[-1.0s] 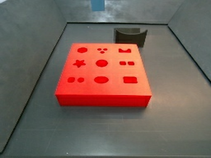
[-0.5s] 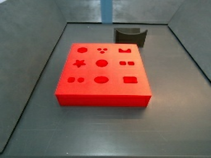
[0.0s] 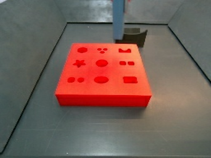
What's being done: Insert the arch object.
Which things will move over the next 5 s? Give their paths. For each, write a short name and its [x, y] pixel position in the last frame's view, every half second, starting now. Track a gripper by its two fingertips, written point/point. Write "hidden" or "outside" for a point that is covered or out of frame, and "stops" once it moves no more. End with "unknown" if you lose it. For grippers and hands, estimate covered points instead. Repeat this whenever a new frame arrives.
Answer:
blue arch peg: [118, 18] [122, 30] [118, 36] [127, 27] [136, 18] [140, 23] [136, 26] [131, 28] [127, 34] [126, 36] [127, 37]
gripper: [128, 11]/[112, 10] [130, 28]/[117, 25] [125, 35]/[115, 30] [139, 21]/[129, 17] [142, 18]/[134, 14] [143, 24]/[139, 18] [137, 27]/[136, 21] [131, 28]/[131, 23] [127, 35]/[127, 29] [127, 37]/[126, 32] [129, 37]/[127, 32]

